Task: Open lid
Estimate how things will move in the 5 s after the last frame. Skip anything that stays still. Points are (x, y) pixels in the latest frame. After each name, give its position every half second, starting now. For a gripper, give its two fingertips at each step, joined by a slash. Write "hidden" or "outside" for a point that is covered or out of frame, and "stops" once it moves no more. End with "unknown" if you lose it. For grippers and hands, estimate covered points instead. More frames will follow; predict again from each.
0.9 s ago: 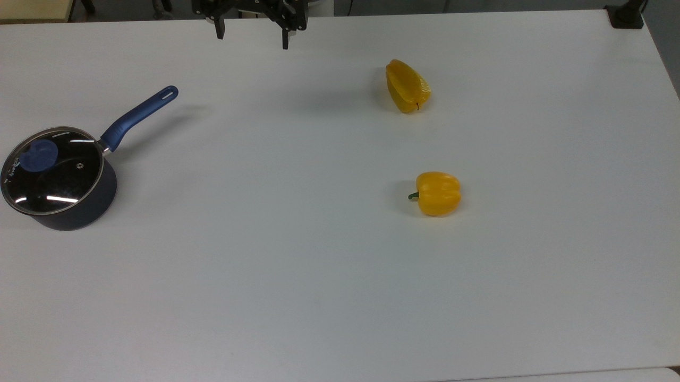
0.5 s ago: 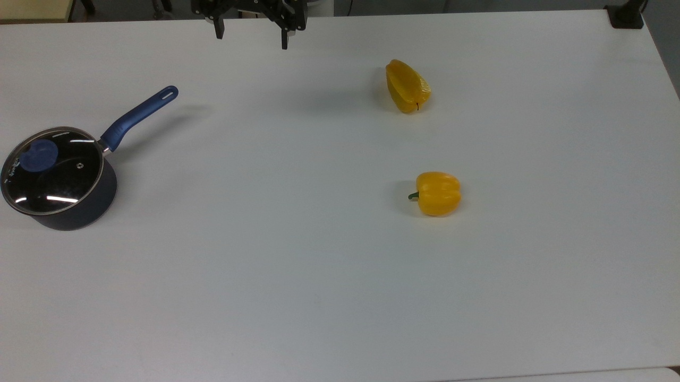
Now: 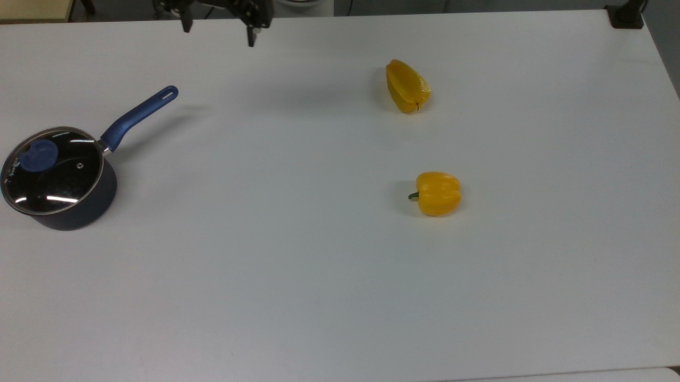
glass lid with blue knob: (52, 171) (52, 171) (52, 171) (52, 171) (52, 171) (52, 171) (52, 171) (51, 172) (46, 168) (65, 164) (170, 190)
gripper: (191, 31)/(248, 43) (67, 31)/(119, 53) (14, 102)/(58, 127) (8, 134)/(47, 160) (14, 143)/(52, 168) (21, 150)/(56, 173) (28, 156)/(55, 173) (28, 156)/(52, 172) (21, 152)/(45, 168) (18, 138)/(41, 155) (137, 175)/(166, 189)

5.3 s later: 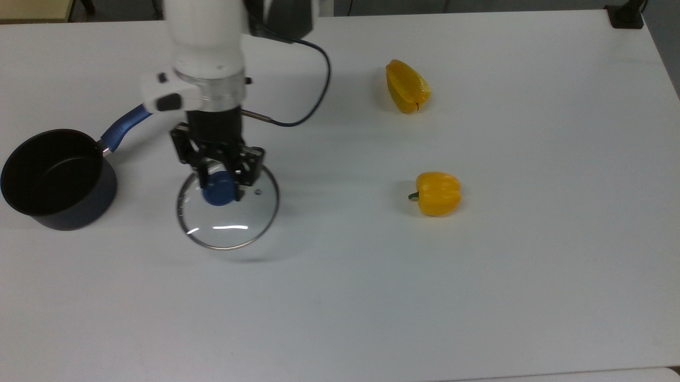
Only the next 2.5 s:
glass lid with blue knob: (227, 205) (296, 209) (313, 221) stops
gripper: (207, 187)/(238, 197) (278, 196)/(310, 202) (301, 217)/(332, 220) (300, 217)/(332, 221) (290, 210)/(338, 217) (261, 136)/(313, 148)

